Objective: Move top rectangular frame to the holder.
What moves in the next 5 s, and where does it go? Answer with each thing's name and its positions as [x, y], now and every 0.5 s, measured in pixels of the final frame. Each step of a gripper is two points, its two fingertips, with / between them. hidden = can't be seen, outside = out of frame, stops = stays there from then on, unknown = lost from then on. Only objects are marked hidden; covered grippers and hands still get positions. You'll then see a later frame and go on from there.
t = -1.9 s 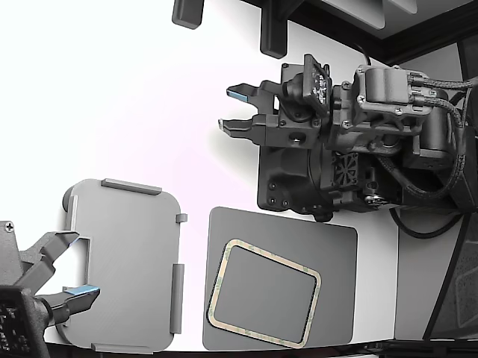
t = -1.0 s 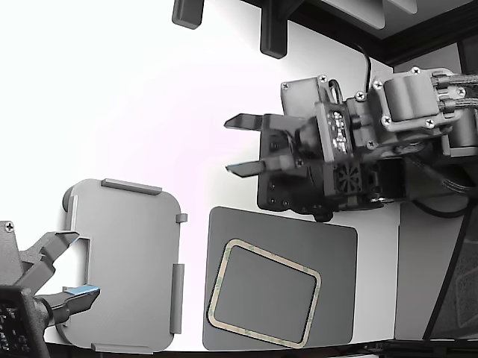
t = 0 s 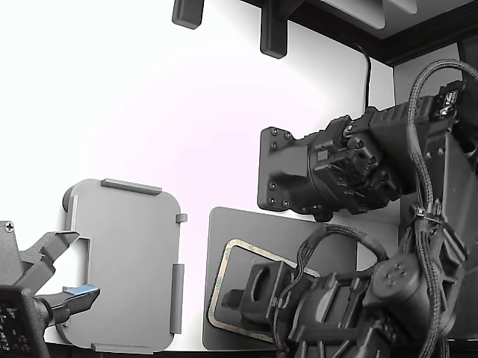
tan rectangular frame: [264, 294] [264, 294] [264, 294] [264, 294] [264, 294] [264, 294] [267, 296] [272, 300] [271, 313] [220, 300] [186, 288]
right gripper: [222, 302]/[247, 315] [219, 298]/[243, 309] [216, 294]/[240, 304] [213, 289]/[236, 298] [211, 285]/[233, 293] [212, 284]/[232, 291] [219, 284]/[224, 286] [225, 283]/[230, 285] [233, 274]/[237, 279] [205, 229]/[207, 235] [178, 214]/[179, 220]

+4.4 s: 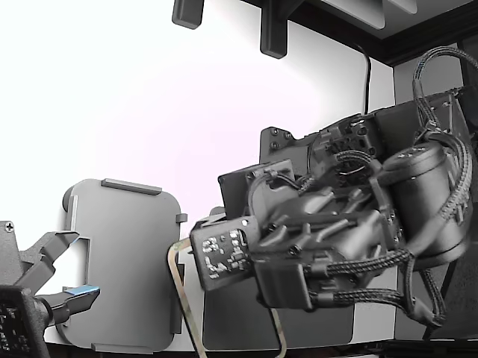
tan rectangular frame: [227, 302] [193, 290] [159, 278] [132, 268] [131, 267] [129, 267] [129, 267] [130, 267] [129, 267] [127, 267] [125, 268]
right gripper: [210, 232]/[212, 238] [183, 217]/[185, 223] [157, 202]/[157, 208] [136, 189]/[135, 196] [134, 189]/[134, 196] [133, 189]/[132, 196] [133, 189]/[132, 196] [133, 189]/[133, 196] [132, 189]/[132, 197] [132, 187]/[130, 200] [136, 178]/[131, 203]

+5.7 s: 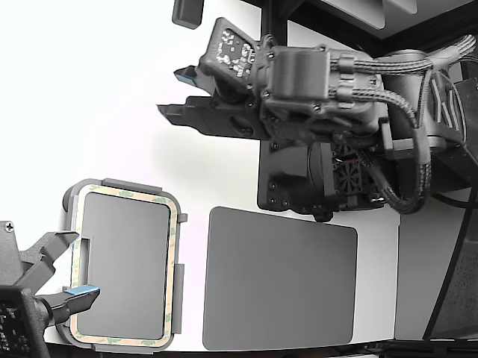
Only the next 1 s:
right gripper: [175, 73]/[157, 106] [202, 80]/[188, 112] [229, 87]/[220, 119]

